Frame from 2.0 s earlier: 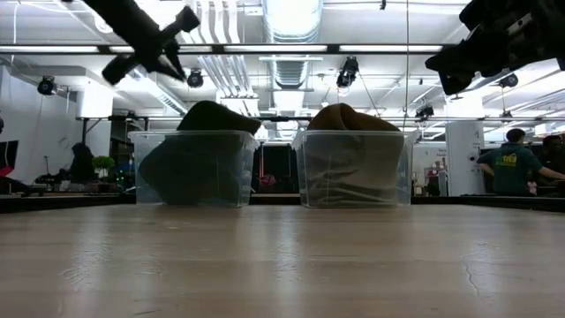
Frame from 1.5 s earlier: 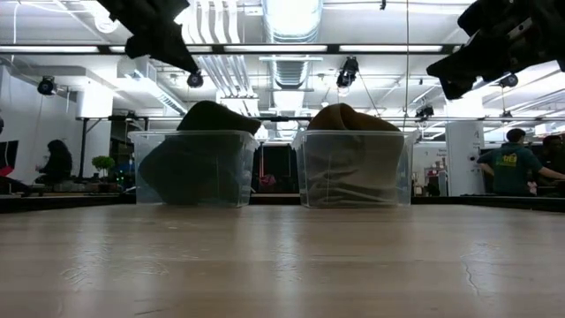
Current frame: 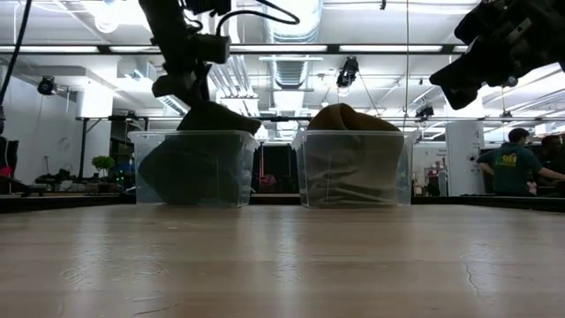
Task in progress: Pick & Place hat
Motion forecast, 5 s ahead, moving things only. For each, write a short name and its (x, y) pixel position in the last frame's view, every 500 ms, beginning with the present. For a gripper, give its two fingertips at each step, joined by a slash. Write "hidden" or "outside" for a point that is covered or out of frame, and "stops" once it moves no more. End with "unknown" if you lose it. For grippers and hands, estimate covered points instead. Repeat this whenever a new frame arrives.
dark green cap: (212, 131) (201, 120) (189, 122) (191, 150) stops
robot's left gripper: (205, 103)/(201, 111) (207, 100)/(207, 100) (204, 88)/(204, 88) (204, 131)/(204, 132) (213, 97)/(214, 100) (226, 60)/(228, 58) (213, 40)/(213, 40) (193, 32)/(193, 32) (168, 28)/(168, 28) (147, 31)/(147, 31) (142, 59)/(142, 59)
robot's right gripper: (431, 80)/(431, 80) (432, 84)/(432, 84) (432, 83)/(432, 83) (432, 83)/(432, 83) (431, 82)/(431, 83) (427, 75)/(427, 76) (421, 70)/(421, 70) (422, 61)/(422, 61) (448, 38)/(448, 38) (462, 53)/(462, 53) (443, 79)/(443, 79)

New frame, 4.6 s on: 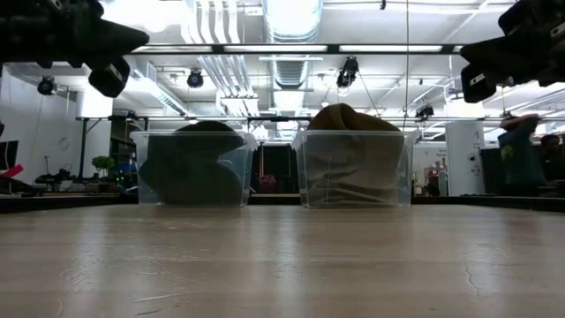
robot's left gripper: (144, 35)/(144, 35) (141, 59)/(141, 59) (143, 80)/(143, 79) (143, 92)/(143, 92) stops
robot's right gripper: (463, 52)/(463, 52) (441, 77)/(441, 77) (438, 87)/(438, 87) (435, 105)/(435, 105) (435, 112)/(435, 112) (435, 110)/(435, 110) (440, 77)/(440, 77) (438, 83)/(438, 83) stops

